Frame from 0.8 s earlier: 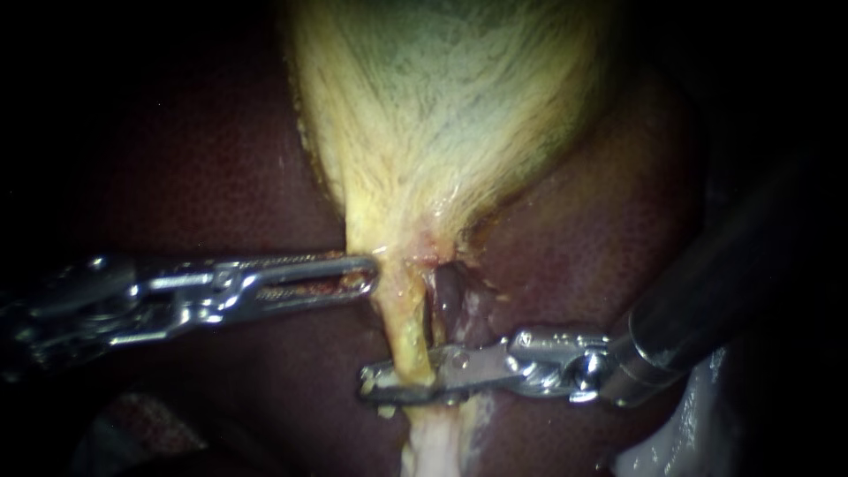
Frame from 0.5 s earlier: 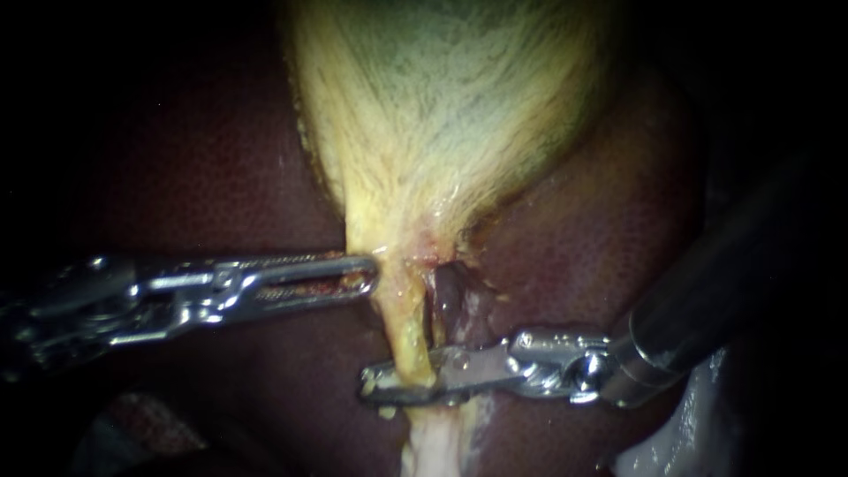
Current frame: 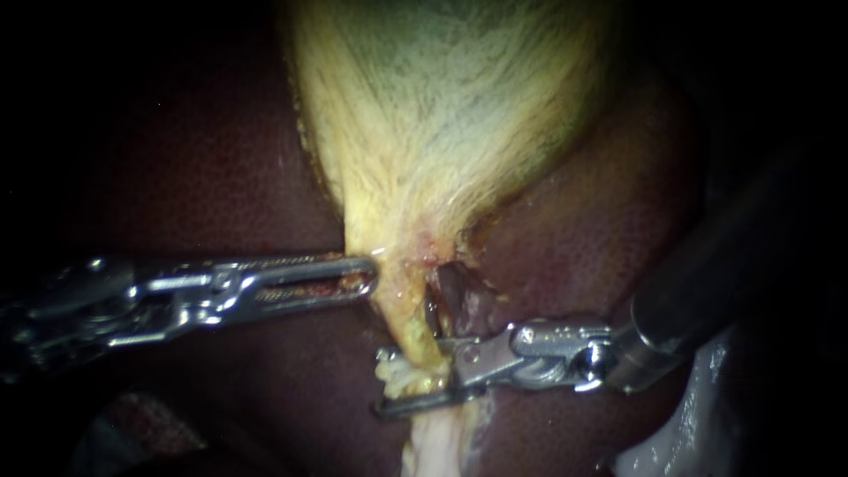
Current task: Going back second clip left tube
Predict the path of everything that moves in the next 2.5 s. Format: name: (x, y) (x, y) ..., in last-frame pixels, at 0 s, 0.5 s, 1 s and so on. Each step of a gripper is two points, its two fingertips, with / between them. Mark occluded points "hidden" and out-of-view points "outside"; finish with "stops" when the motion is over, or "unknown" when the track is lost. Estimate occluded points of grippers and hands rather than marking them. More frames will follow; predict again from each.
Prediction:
left gripper: (379, 268)/(376, 281) (376, 270)/(374, 284) (374, 269)/(371, 282) (375, 266)/(372, 280) (395, 260)/(394, 273) (413, 265)/(411, 278)
right gripper: (379, 355)/(376, 409) (388, 314)/(376, 386) (425, 329)/(425, 404) (505, 274)/(510, 355) stops

